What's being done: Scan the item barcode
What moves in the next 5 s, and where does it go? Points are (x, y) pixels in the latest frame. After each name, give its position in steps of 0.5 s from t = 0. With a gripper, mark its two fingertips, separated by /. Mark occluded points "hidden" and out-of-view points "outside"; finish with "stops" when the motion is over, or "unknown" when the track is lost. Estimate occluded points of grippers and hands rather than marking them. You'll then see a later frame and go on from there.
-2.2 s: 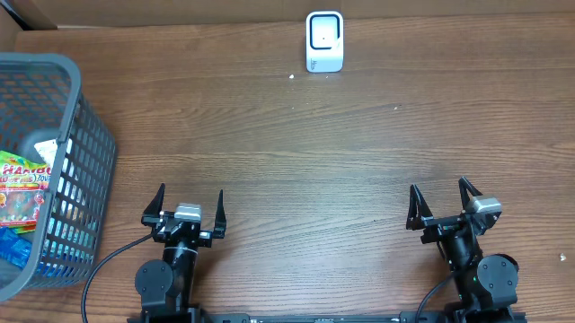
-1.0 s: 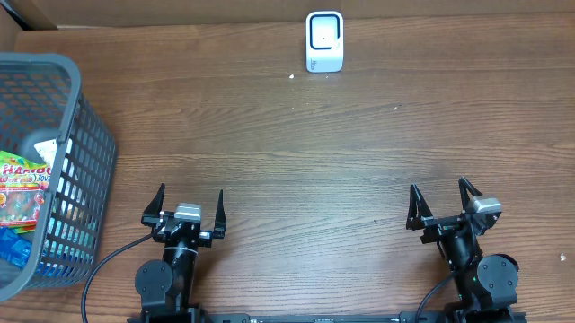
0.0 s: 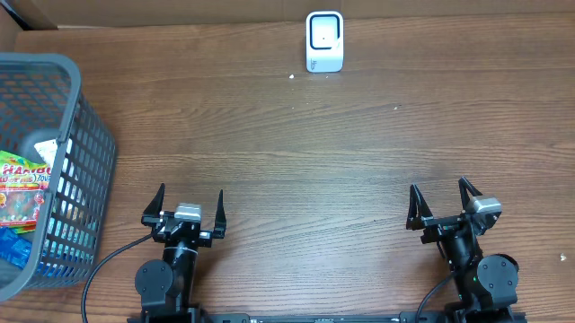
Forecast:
robot's left gripper: (166, 186)/(215, 192) (166, 186)/(215, 192) (166, 186)/(215, 192) (166, 186)/(215, 192) (166, 186)/(215, 192) (166, 186)/(215, 192) (166, 186)/(215, 192) (168, 187)/(216, 191) (170, 179)/(219, 185) (158, 127)/(210, 130) (79, 84)/(139, 72)
robot's right gripper: (414, 185)/(459, 180) (414, 185)/(459, 180) (414, 185)/(459, 180) (414, 185)/(459, 180) (414, 185)/(459, 180) (414, 185)/(459, 180) (414, 185)/(459, 180) (410, 187)/(454, 179) (411, 191)/(456, 182) (416, 160)/(466, 151) (383, 127)/(425, 122)

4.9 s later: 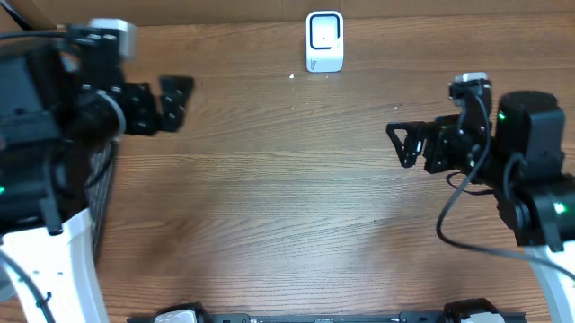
white tube with gold cap: hidden (61, 175) (61, 175) (61, 175) (51, 169) (28, 143) (147, 140) (267, 136) (261, 156) stops
robot's left gripper: (124, 79)/(182, 80) outside/(11, 137) (9, 189)/(37, 157) (53, 199)/(75, 175) (72, 198)/(75, 194) outside (170, 58)/(174, 57) (261, 149)/(265, 148) (252, 167)/(270, 164) (232, 126)/(257, 119) (74, 87)/(110, 61)
robot's right gripper: (388, 127)/(431, 121) (377, 135)/(417, 132) (375, 136)/(415, 135) (374, 140)/(414, 141) stops

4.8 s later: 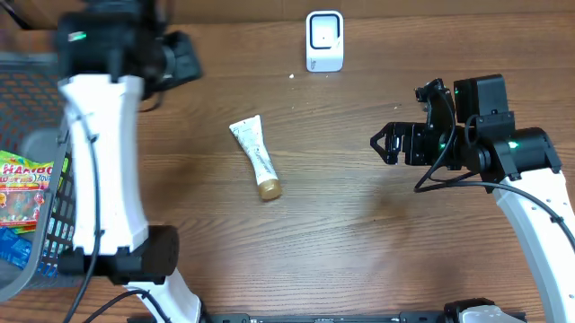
teal packet: (65, 235) (65, 235) (65, 235) hidden hidden hidden hidden (285, 100) (308, 140) (317, 156) (317, 156)
robot's left gripper: (159, 82)/(190, 67) outside (33, 239)/(48, 203) (71, 266)/(84, 230) (74, 257)/(79, 241) outside/(5, 181) (108, 99)/(124, 89) (270, 122)/(287, 117) (307, 168)/(322, 164) (298, 150)/(331, 144) (157, 80)/(194, 59)

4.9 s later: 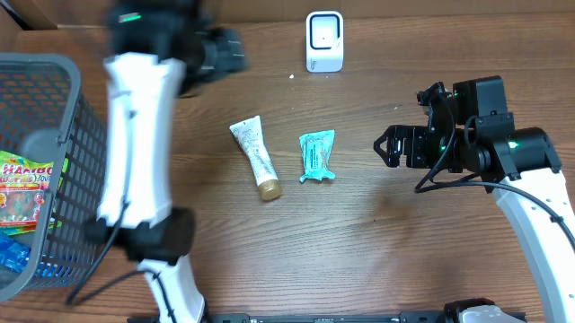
Haribo candy bag: (23, 191) (23, 191) (23, 191) (23, 191) (23, 191) (26, 190) (32, 186) (17, 155) (104, 130) (180, 134) (202, 167)
robot's left gripper: (197, 81)/(235, 63) (9, 127)/(50, 81) outside/(1, 173) (14, 232)/(31, 186) (21, 231)/(40, 188) (24, 232)/(43, 191) (42, 215)/(42, 214) (9, 169)/(9, 169) (68, 124)/(68, 123) (204, 157)/(204, 156) (202, 193)/(217, 170)

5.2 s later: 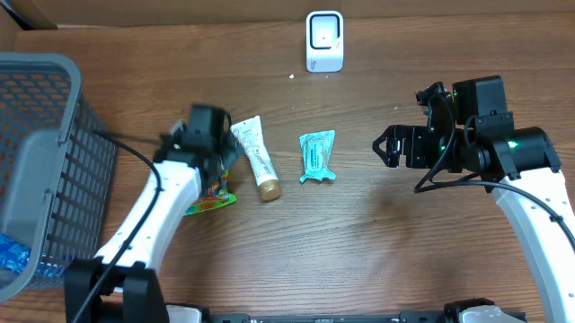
blue snack pack: (25, 257) (25, 257) hidden hidden hidden (16, 223) (37, 121) (217, 59) (339, 129) (372, 162) (372, 162)
robot's left gripper: (198, 181)/(226, 149) (63, 116)/(106, 74) outside (30, 264)/(47, 218) (28, 271)/(46, 232) (39, 253)/(40, 253) outside (228, 58)/(229, 58) (363, 144)/(374, 143) (335, 94)/(369, 90) (239, 59)/(280, 53)
robot's right gripper: (374, 146)/(415, 148) (374, 148)/(415, 150) (375, 151)/(415, 153) (375, 150)/(415, 153) (375, 149)/(415, 151) (374, 147)/(415, 149) (374, 145)/(414, 146) (387, 131)/(420, 137) (468, 123)/(498, 146) (462, 127)/(492, 151) (381, 104)/(403, 118)

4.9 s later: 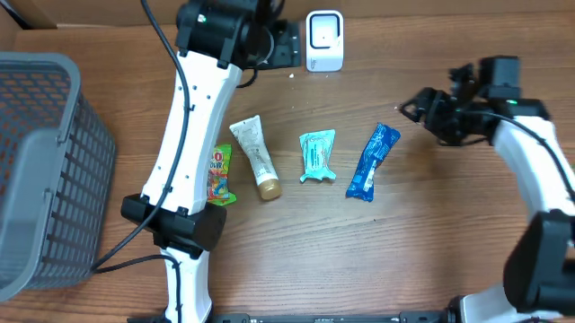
blue snack pack: (372, 162) (372, 162) (429, 191) (435, 187) (441, 184) (441, 177) (436, 170) (429, 171) (402, 171) stops
robot's left gripper: (253, 57)/(292, 51) (205, 60)/(256, 53) stops
robot's right gripper: (397, 108)/(420, 122) (358, 133)/(379, 145) (415, 173)/(448, 190) (384, 178)/(408, 183) (392, 192)/(417, 197) (387, 152)/(415, 157) (429, 137)/(460, 145) (422, 167)/(434, 170) (394, 154)/(411, 164) (393, 167)/(401, 170) (397, 159)/(397, 159)

